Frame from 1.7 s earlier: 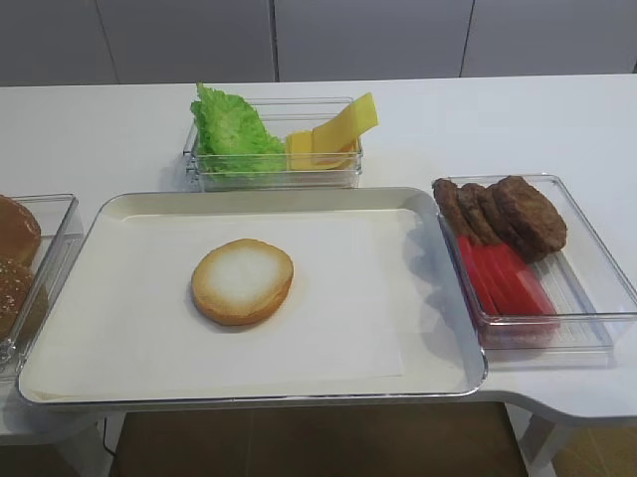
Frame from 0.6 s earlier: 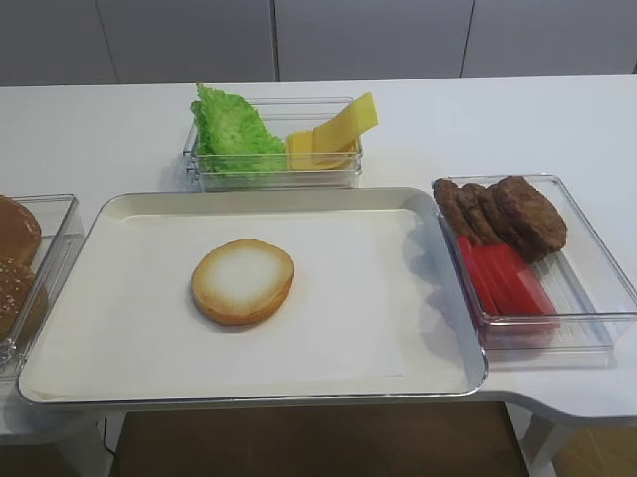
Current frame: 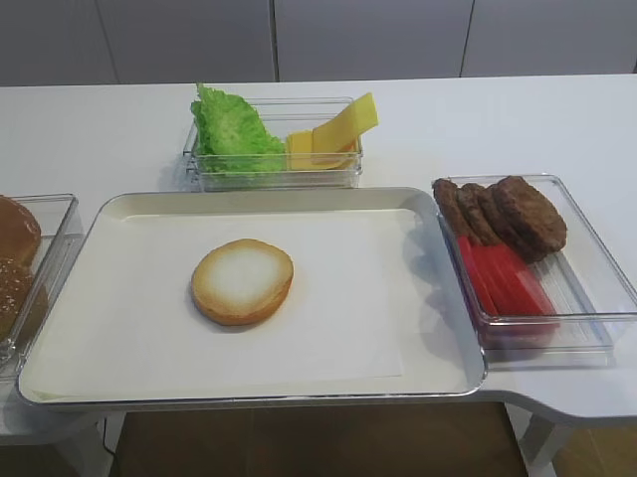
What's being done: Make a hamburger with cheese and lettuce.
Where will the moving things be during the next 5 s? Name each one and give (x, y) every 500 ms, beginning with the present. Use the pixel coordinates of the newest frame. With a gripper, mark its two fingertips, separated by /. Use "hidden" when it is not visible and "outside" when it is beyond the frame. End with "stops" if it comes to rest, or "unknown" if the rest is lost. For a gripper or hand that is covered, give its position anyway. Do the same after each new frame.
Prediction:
green lettuce leaf: (232, 128) (232, 128) (232, 128) (232, 128) (232, 128) (232, 129) (232, 130) (231, 130) (228, 127) (220, 119) (216, 94)
robot's right gripper: outside outside outside outside (230, 39)/(263, 47) (196, 92)/(226, 96) (187, 99)/(216, 102) (200, 96)/(205, 96) (203, 93)/(203, 94) (199, 62)/(199, 62) (196, 34)/(196, 34)

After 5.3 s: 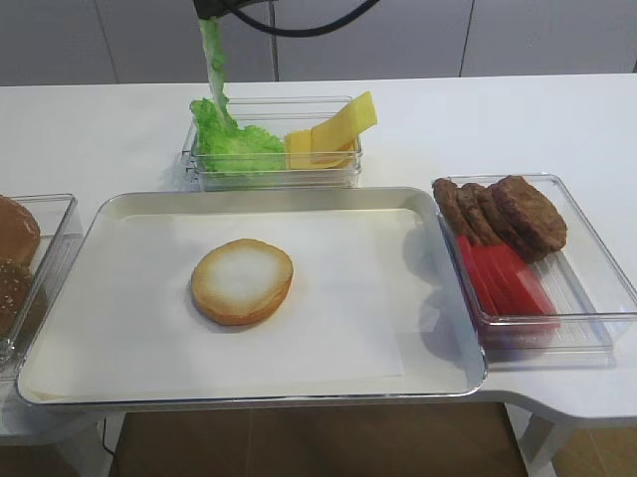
green lettuce leaf: (215, 71) (261, 53) (319, 82) (349, 204) (327, 199) (305, 209) (278, 230) (273, 239) (265, 251) (262, 260) (259, 262)
robot's right gripper: (201, 5)/(201, 5) outside outside (331, 144)/(331, 144) (314, 143)/(314, 143) (290, 162)/(290, 162) (265, 186)/(265, 186) (248, 189)/(248, 189) (227, 212)/(227, 212) (219, 234)/(219, 234) (214, 235)/(220, 237)

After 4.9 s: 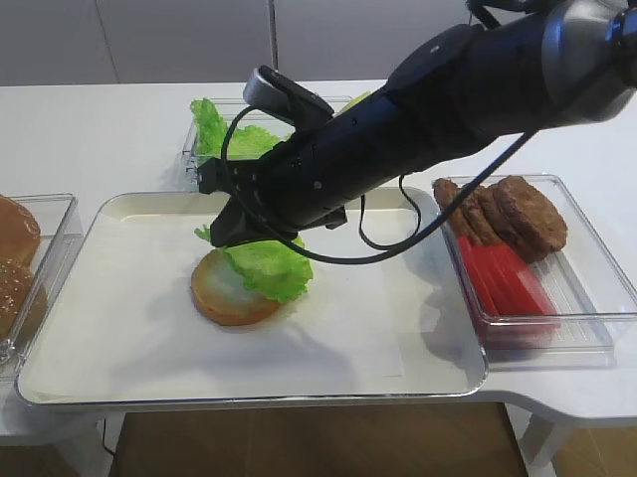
green lettuce leaf: (261, 261) (253, 265) (248, 268) stops
robot's right gripper: (217, 235)/(218, 235) (198, 234)/(224, 240) (194, 226)/(232, 235) (312, 202)/(354, 201) (527, 146)/(575, 143) outside outside stops

